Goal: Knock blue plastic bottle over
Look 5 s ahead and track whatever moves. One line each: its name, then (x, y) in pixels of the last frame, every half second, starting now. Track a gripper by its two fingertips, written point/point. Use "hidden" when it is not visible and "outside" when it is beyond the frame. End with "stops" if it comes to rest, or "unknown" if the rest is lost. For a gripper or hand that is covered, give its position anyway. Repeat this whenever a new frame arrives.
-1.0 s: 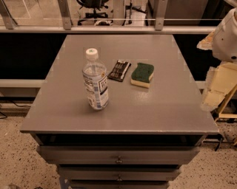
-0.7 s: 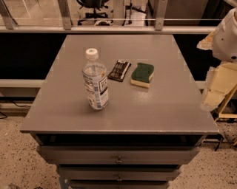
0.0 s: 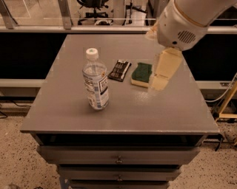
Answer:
clear plastic bottle with blue label: (96, 82) (96, 82) (96, 82) (96, 82) (96, 82) (96, 82) (96, 82) (96, 81) (96, 80) (99, 77) (99, 77)
robot gripper: (153, 93)/(146, 37) (133, 90)/(127, 35) (126, 90)/(122, 35) (119, 99)/(121, 43) (110, 102)/(120, 46) (99, 103)/(119, 52) (90, 102)/(116, 56) (87, 98)/(111, 59) (90, 87)/(105, 68) (95, 84)/(107, 69) (96, 85)/(107, 69)

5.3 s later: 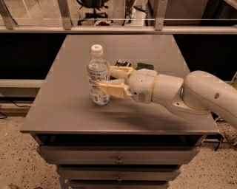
clear plastic bottle with blue label: (99, 78) (100, 69) (101, 61) (99, 71) (98, 81) (87, 81) (76, 81) (67, 86) (64, 88) stops
robot gripper: (96, 85)/(107, 69) (98, 77)/(105, 61) (99, 69)/(103, 53) (97, 77)/(101, 63) (95, 86)/(99, 73) (84, 87)/(86, 73) (72, 87)/(73, 73) (63, 92)/(65, 77) (61, 96)/(62, 73) (67, 94)/(68, 64) (82, 78)/(85, 54)

